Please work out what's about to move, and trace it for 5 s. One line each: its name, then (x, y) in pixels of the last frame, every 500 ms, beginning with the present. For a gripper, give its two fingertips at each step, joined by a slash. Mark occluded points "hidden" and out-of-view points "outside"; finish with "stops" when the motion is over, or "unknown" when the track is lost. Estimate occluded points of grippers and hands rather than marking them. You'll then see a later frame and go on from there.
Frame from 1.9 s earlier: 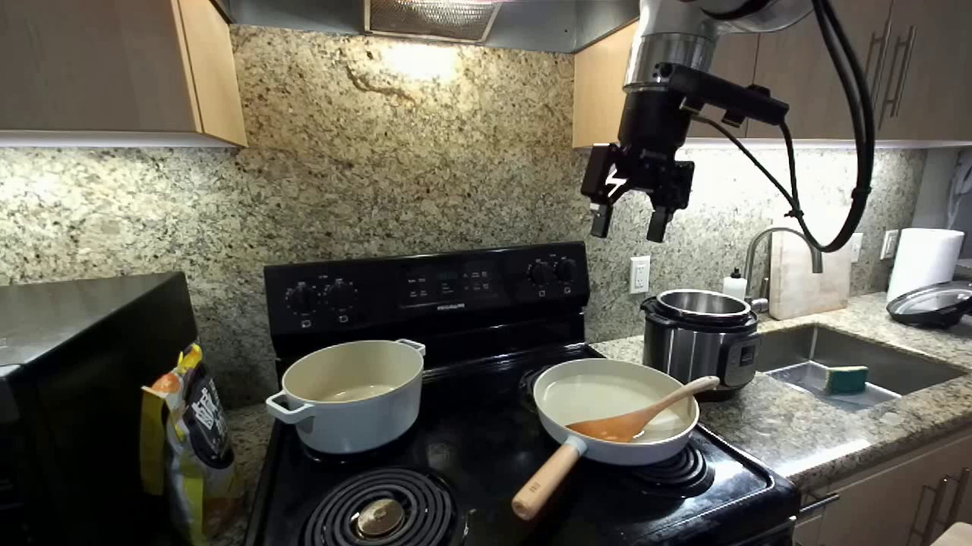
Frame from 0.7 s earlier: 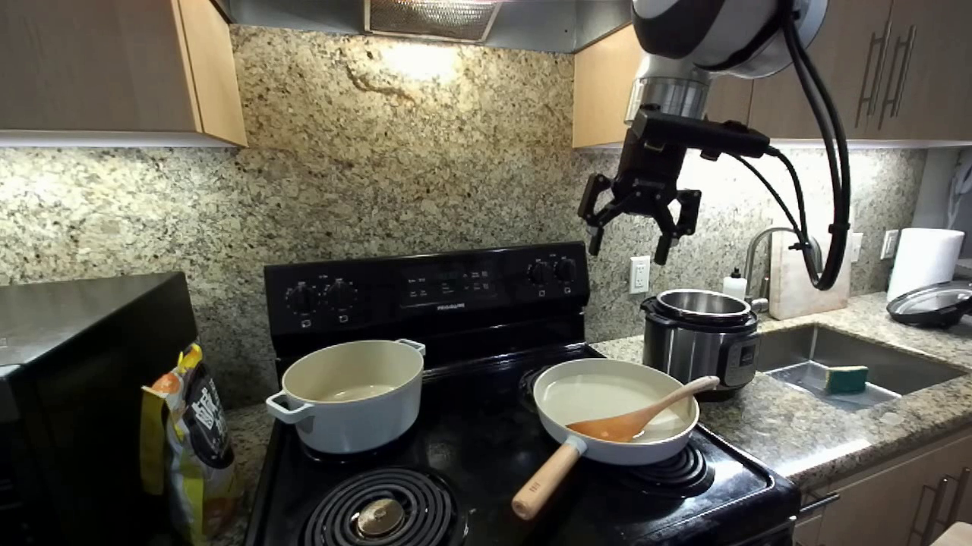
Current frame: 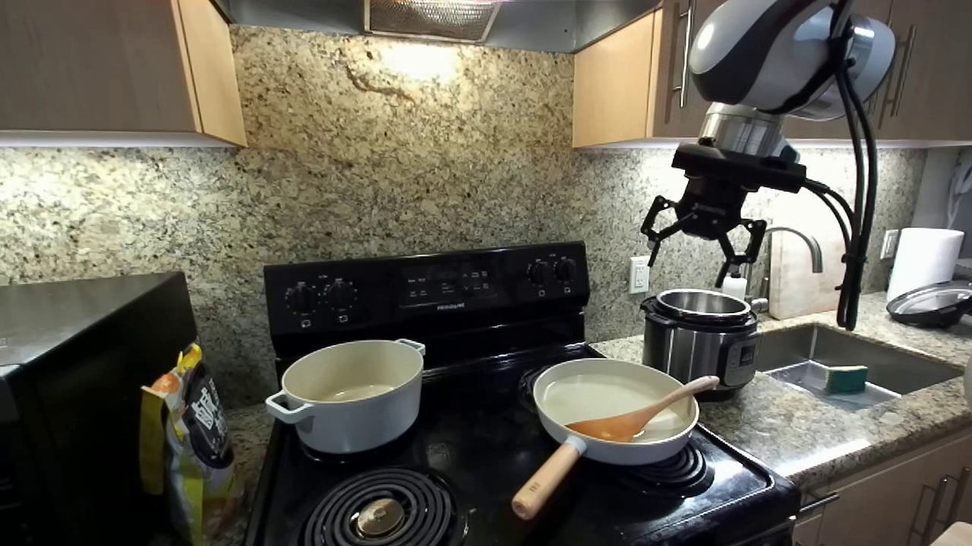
gripper: (715, 287)/(654, 268) (717, 286)/(656, 267) (723, 298)/(665, 276) (727, 327)/(681, 300) (747, 362)/(698, 337) (745, 362)/(697, 336) (755, 386)/(712, 358) (746, 393)/(704, 366) (731, 395)/(691, 370) (733, 408)/(692, 384) (735, 406)/(694, 382)

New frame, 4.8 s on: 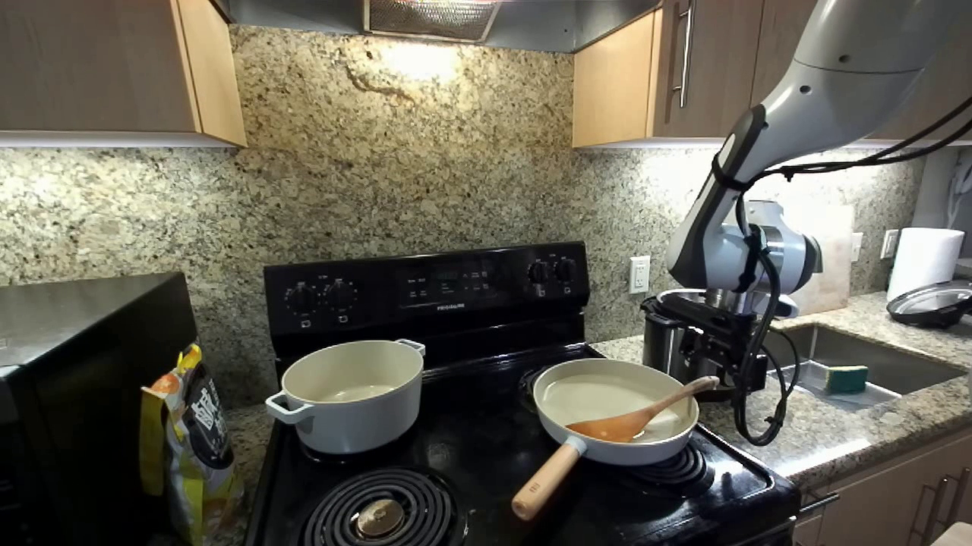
wooden spatula: (638, 417) (638, 417) (638, 417) (642, 417) (655, 409) (662, 389) (665, 364) (650, 357) (633, 372) (624, 387) (648, 389)
gripper: (734, 408)/(693, 383) (732, 405)/(694, 383) (717, 398)/(699, 388) (717, 391)/(704, 384) (726, 371)/(713, 365) (740, 343)/(727, 337) (742, 316)/(731, 310) (722, 308)/(713, 302) (696, 317)/(686, 311) (695, 335)/(684, 330) (721, 345)/(709, 340)

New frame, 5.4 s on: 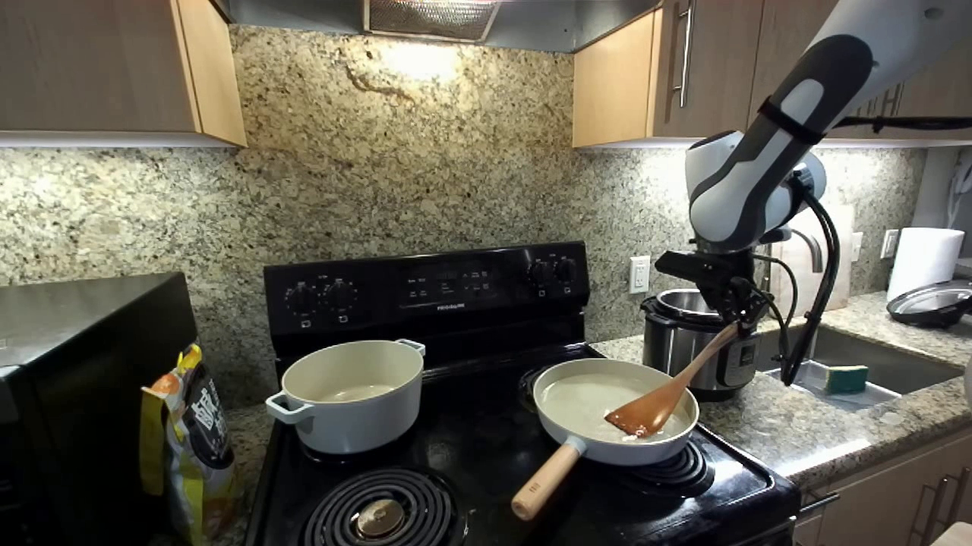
wooden spatula: (667, 391) (665, 376) (643, 371) (626, 377) (621, 392) (626, 399) (635, 386) (635, 377) (630, 383) (626, 395) (637, 397)
gripper: (744, 338)/(732, 333) (745, 317)/(733, 312) (715, 305)/(705, 300) (681, 311)/(670, 307) (684, 330)/(673, 326) (701, 346)/(690, 341) (714, 333)/(704, 328) (708, 321)/(698, 316) (701, 320)/(690, 316) (690, 337)/(679, 333) (706, 343)/(695, 339)

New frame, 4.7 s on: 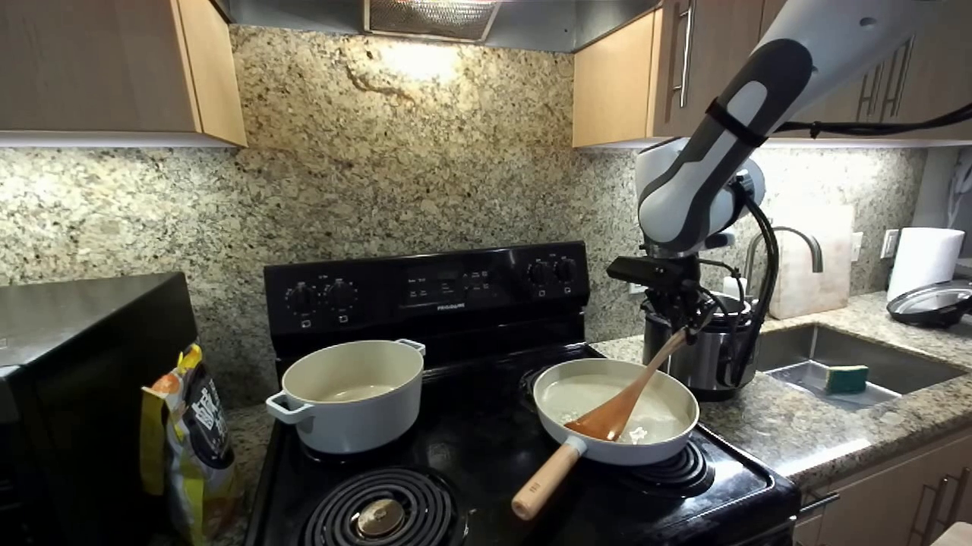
wooden spatula: (624, 399) (643, 394) (652, 370) (633, 368) (626, 370) (639, 377) (652, 384) (661, 381) (657, 374) (652, 369) (649, 365)
gripper: (691, 344)/(680, 340) (718, 338)/(706, 333) (727, 314)/(716, 309) (702, 297)/(691, 294) (684, 306)/(673, 302) (688, 319)/(677, 316) (716, 326)/(704, 323) (729, 315)/(717, 311) (720, 306)/(709, 302) (712, 300)/(700, 297) (709, 291)/(698, 287)

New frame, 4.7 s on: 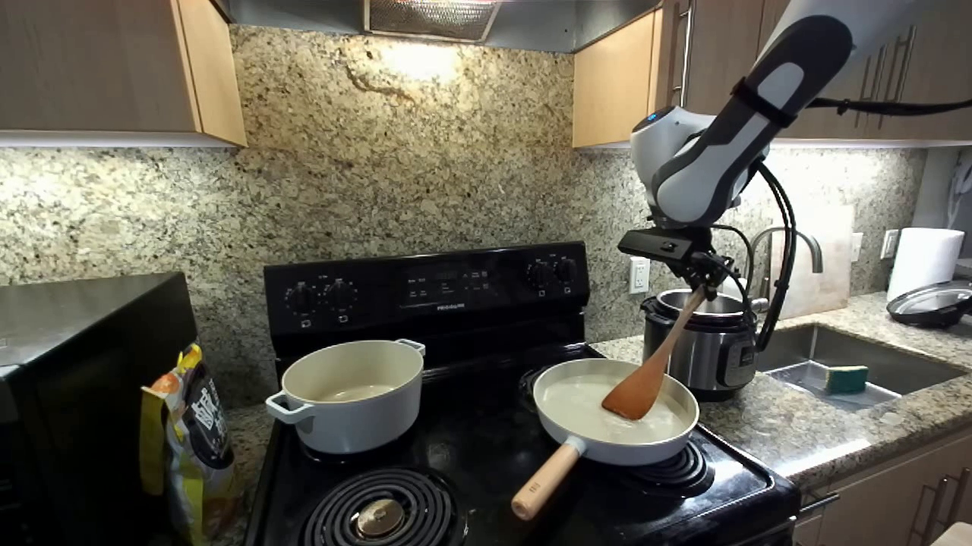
wooden spatula: (652, 369) (647, 363) (640, 368) (633, 374) (626, 379) (612, 375) (596, 369) (588, 365) (602, 373) (636, 383) (646, 380)
gripper: (712, 299)/(700, 295) (706, 290)/(695, 287) (680, 307)/(668, 304) (682, 310)/(670, 307) (689, 314)/(677, 311) (682, 316)/(670, 313) (671, 318)/(661, 314) (668, 319)/(658, 314) (679, 325)/(669, 321) (719, 340)/(709, 336) (739, 324)/(730, 320)

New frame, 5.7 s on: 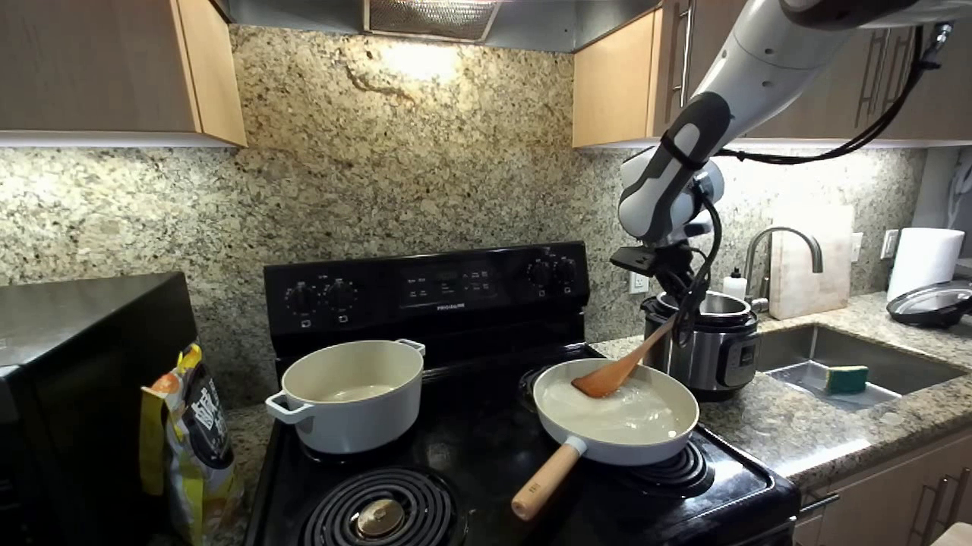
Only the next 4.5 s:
wooden spatula: (621, 367) (612, 371) (617, 387) (651, 392) (652, 385) (618, 378) (604, 386) (613, 395) (644, 395) (650, 386)
gripper: (697, 318)/(689, 315) (687, 325)/(679, 321) (692, 343)/(683, 339) (734, 354)/(723, 350) (742, 343)/(732, 338) (698, 336)/(690, 332) (681, 345)/(673, 340) (695, 361)/(687, 356) (736, 365)/(727, 360) (743, 352)/(735, 347)

